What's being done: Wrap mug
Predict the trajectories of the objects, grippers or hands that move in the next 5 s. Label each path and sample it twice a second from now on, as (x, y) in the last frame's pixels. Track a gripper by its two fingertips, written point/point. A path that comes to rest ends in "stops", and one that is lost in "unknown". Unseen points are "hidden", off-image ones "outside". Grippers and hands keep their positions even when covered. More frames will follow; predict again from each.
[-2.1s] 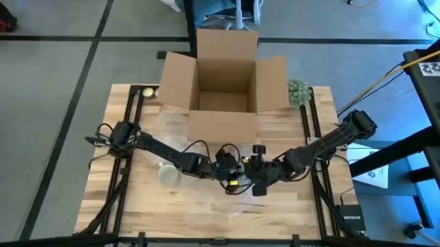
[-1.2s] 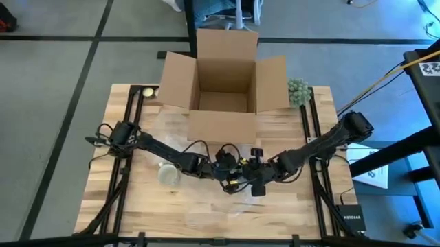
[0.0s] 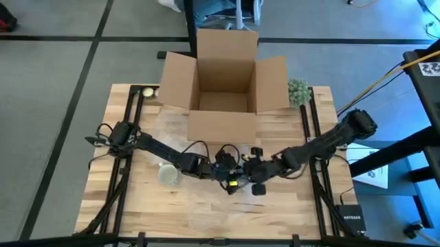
right gripper: (245, 177)/(245, 180) (248, 178)/(249, 181) (249, 179)/(250, 182) (250, 177)/(251, 183) (250, 174)/(251, 183) (250, 171)/(252, 183) (250, 169)/(252, 183) (245, 170)/(247, 184) (241, 174)/(243, 185) (241, 177)/(242, 183) (241, 178)/(241, 182)

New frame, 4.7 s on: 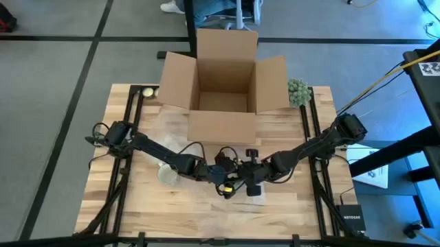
right gripper: (241, 178)/(241, 182) (241, 178)/(241, 182) (244, 175)/(245, 185) (244, 170)/(245, 182) (243, 166)/(245, 180) (241, 171)/(244, 184) (240, 173)/(243, 187) (239, 175)/(243, 187) (238, 180)/(241, 188) (238, 183)/(239, 187) (238, 184)/(239, 188)

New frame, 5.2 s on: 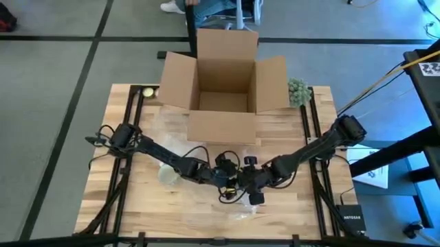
right gripper: (238, 184)/(239, 188) (241, 176)/(245, 189) (245, 177)/(249, 190) (250, 178)/(254, 191) (245, 177)/(249, 191) (242, 179)/(244, 189) (241, 181)/(243, 187) stops

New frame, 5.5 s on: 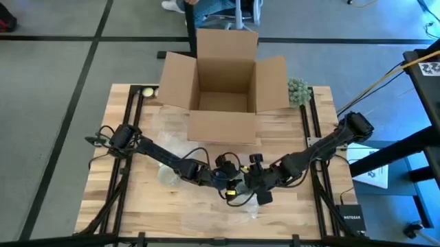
right gripper: (243, 185)/(244, 188) (241, 186)/(243, 189) (243, 186)/(244, 190) (244, 187)/(245, 191) (244, 183)/(247, 192) (247, 177)/(251, 190) (251, 176)/(255, 189) (251, 179)/(255, 192) (250, 181)/(254, 193) (248, 184)/(251, 192) (246, 187)/(248, 192)

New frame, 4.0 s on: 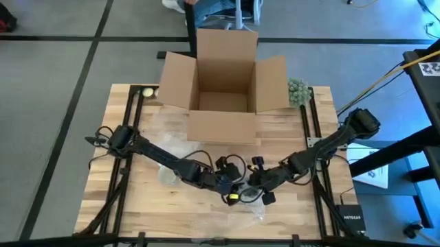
clear bubble wrap sheet: (228, 193) (228, 193) (228, 192) (228, 192) (228, 192) (228, 192) (228, 190) (232, 186) (237, 182) (241, 181) (241, 181)
left gripper: (240, 190)/(241, 186) (242, 189)/(243, 185) (243, 188)/(245, 184) (230, 198)/(234, 191) (206, 215)/(214, 203) (202, 216)/(208, 209) (209, 209)/(211, 206) (226, 198)/(228, 195) (240, 191)/(242, 187) stops
right gripper: (250, 181)/(254, 193) (248, 184)/(251, 192) (246, 187)/(248, 192) stops

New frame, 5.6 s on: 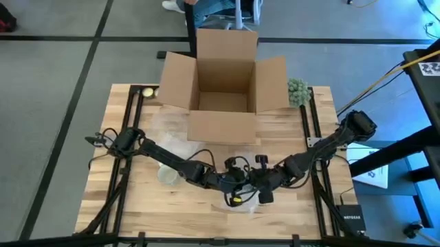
left gripper: (242, 194)/(245, 185) (242, 195)/(245, 182) (241, 195)/(245, 182) (241, 194)/(244, 182) (241, 193)/(244, 183) (243, 191)/(245, 184) (244, 190)/(245, 185) (245, 187)/(246, 183) (244, 189)/(246, 183) (233, 194)/(236, 184) (224, 197)/(229, 185)
right gripper: (245, 181)/(248, 191) (245, 185)/(246, 189) (244, 185)/(246, 189) (244, 185)/(246, 189) (247, 183)/(249, 189) (253, 180)/(256, 189) (259, 177)/(263, 190) (260, 176)/(264, 190) (252, 181)/(256, 194) stops

